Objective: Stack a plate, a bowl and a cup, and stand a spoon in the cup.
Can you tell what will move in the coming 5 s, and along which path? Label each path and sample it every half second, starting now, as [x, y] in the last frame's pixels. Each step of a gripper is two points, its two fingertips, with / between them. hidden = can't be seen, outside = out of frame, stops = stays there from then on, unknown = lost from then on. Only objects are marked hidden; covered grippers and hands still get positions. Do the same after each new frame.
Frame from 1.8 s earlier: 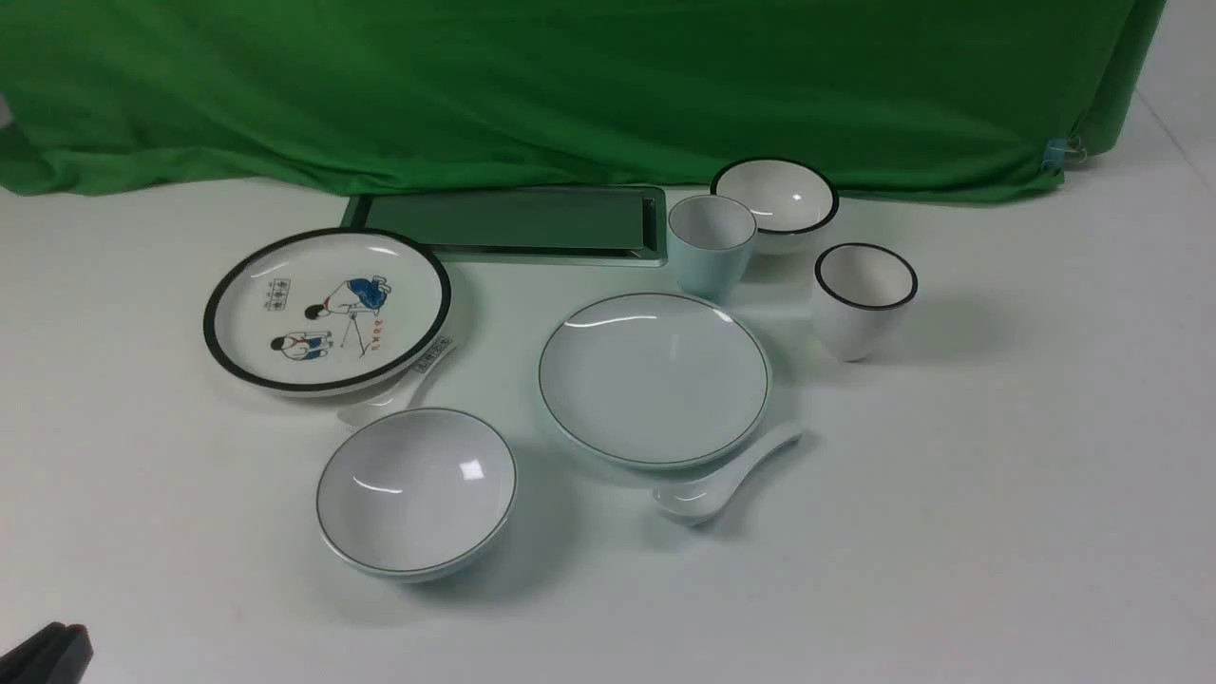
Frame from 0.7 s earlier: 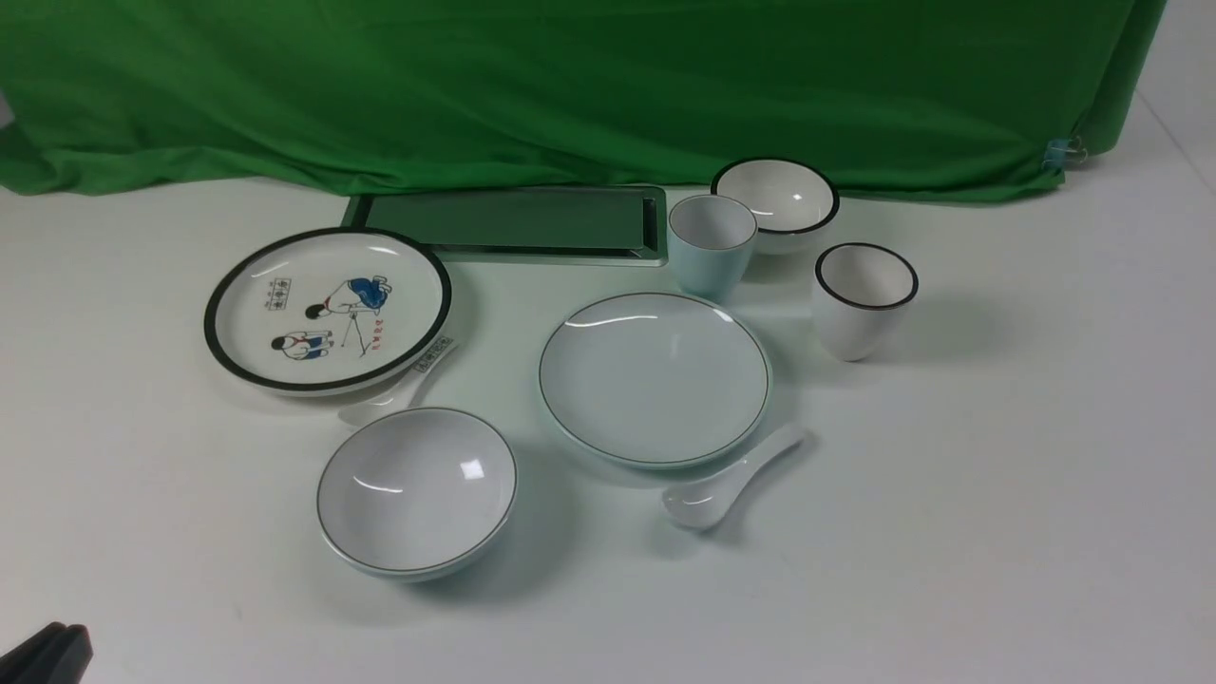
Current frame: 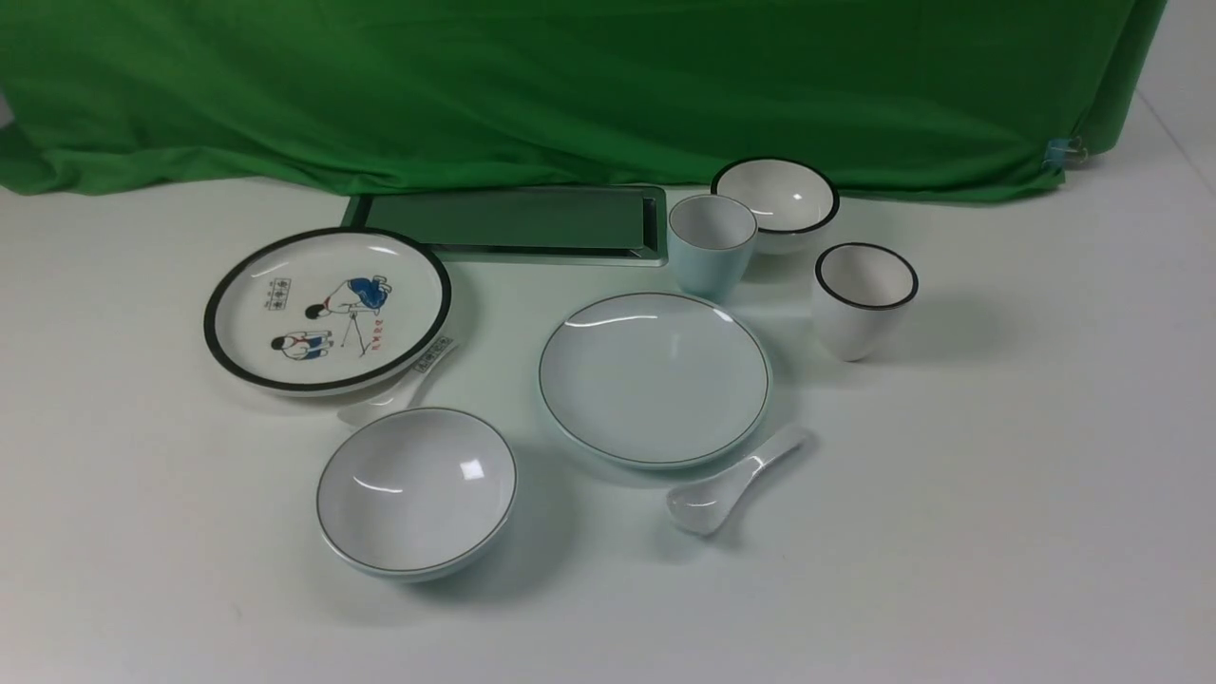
pale blue bowl: [416, 494] [416, 494] [416, 494] [416, 494] [411, 496] [476, 450] [629, 357] [656, 352] stops
robot's left gripper: outside outside [171, 323]/[173, 323] [297, 433]/[311, 433] [300, 516]/[349, 513] [361, 470]/[364, 469] [579, 338]/[582, 338] [571, 326]/[601, 335] [533, 186]/[575, 200] [462, 187]/[483, 194] [301, 291]/[325, 301]
robot's right gripper: outside outside [1167, 468]/[1169, 468] [887, 297]/[933, 277] [844, 255]/[893, 233] [850, 266]/[897, 242] [844, 258]/[889, 235] [759, 207]/[812, 196] [727, 215]/[778, 210] [726, 223]/[747, 222] [739, 191]/[747, 189]

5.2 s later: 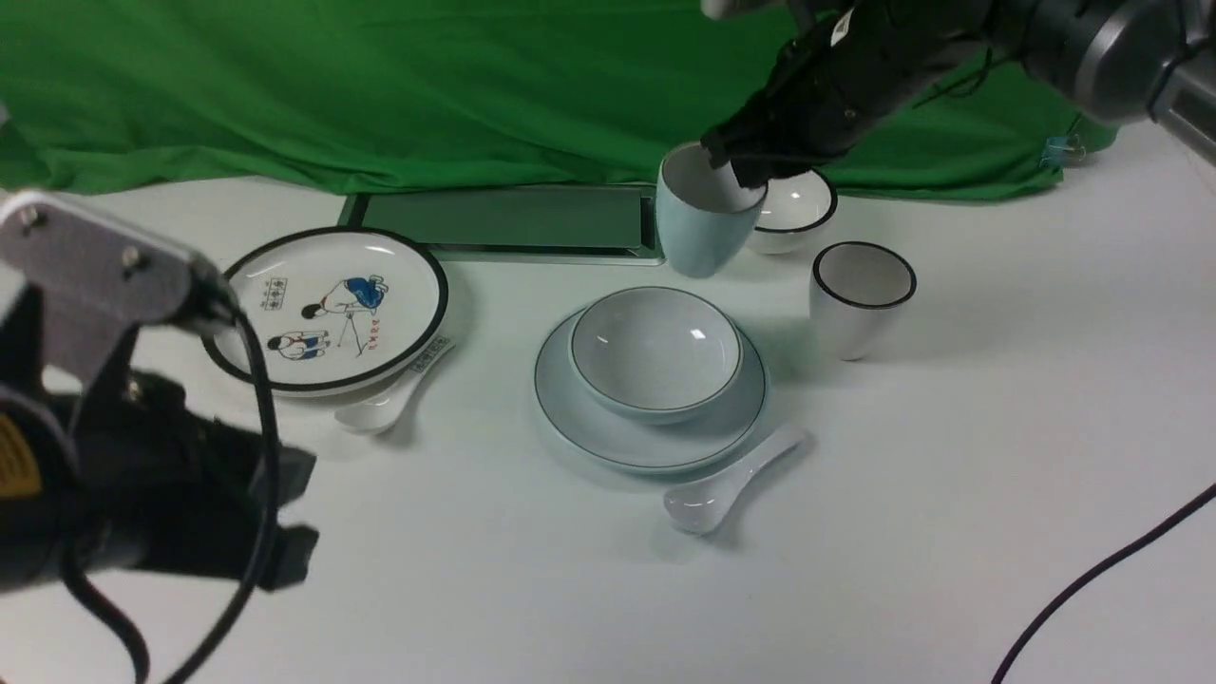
pale blue cup: [709, 209] [672, 321] [665, 344] stops
plain white ceramic spoon: [728, 481] [728, 481] [728, 481] [734, 484] [804, 492] [825, 488] [758, 378] [673, 244] [645, 264] [642, 279] [642, 281]
robot's left gripper: [275, 455]/[298, 466] [300, 504]/[322, 514] [249, 467]/[272, 480] [258, 486]/[258, 486] [261, 486]/[262, 486] [272, 476]/[272, 476] [273, 470]/[274, 471] [286, 462]/[286, 462] [285, 463]/[285, 463] [237, 408]/[237, 408] [237, 402]/[237, 403]
robot's right gripper: [738, 175]/[747, 172] [689, 301]/[704, 294] [695, 275]/[729, 258] [599, 489]/[600, 487] [756, 519]/[758, 517] [792, 431]/[836, 412] [796, 464]/[816, 455] [676, 217]/[695, 206] [604, 238]/[626, 223] [834, 24]/[838, 20] [1121, 237]/[1126, 234]

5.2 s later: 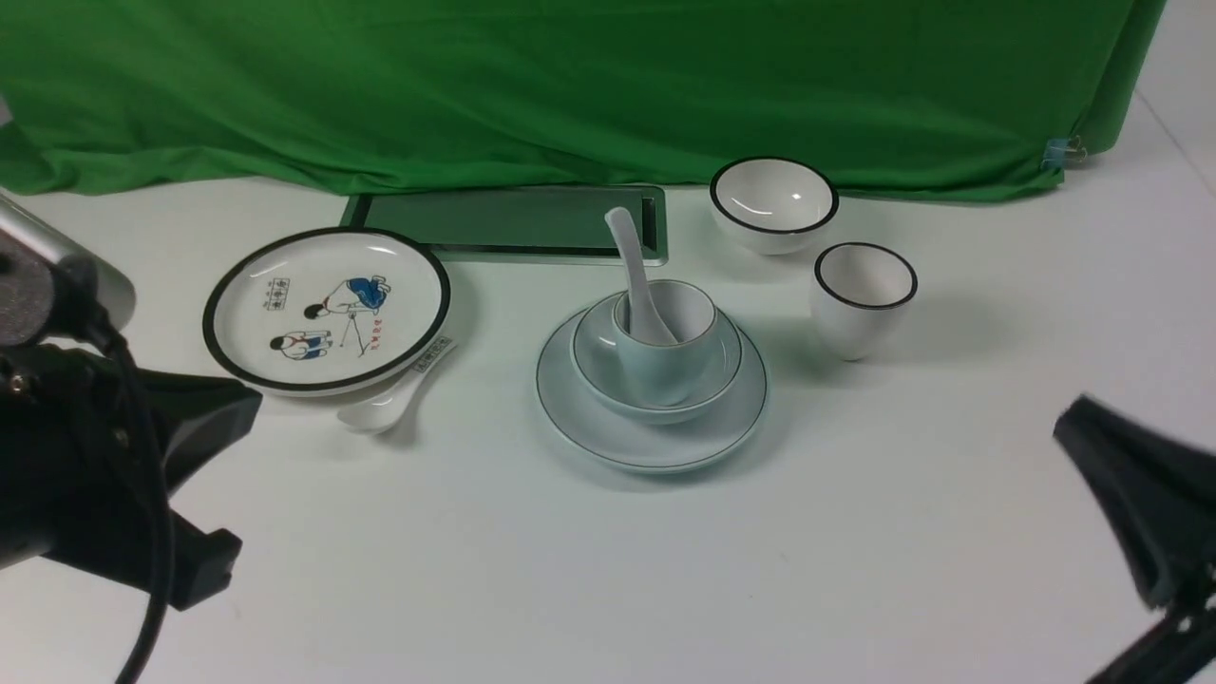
robot's left gripper: [237, 402]/[237, 403] [237, 397]/[237, 397] [239, 377]/[240, 378] [240, 371]/[241, 372] [240, 371]/[241, 372] [135, 406]/[136, 407] [38, 592]/[39, 593] [66, 634]/[67, 634] stops
robot's right gripper: [1086, 398]/[1093, 393] [1149, 532]/[1153, 530] outside outside outside outside outside outside outside stops

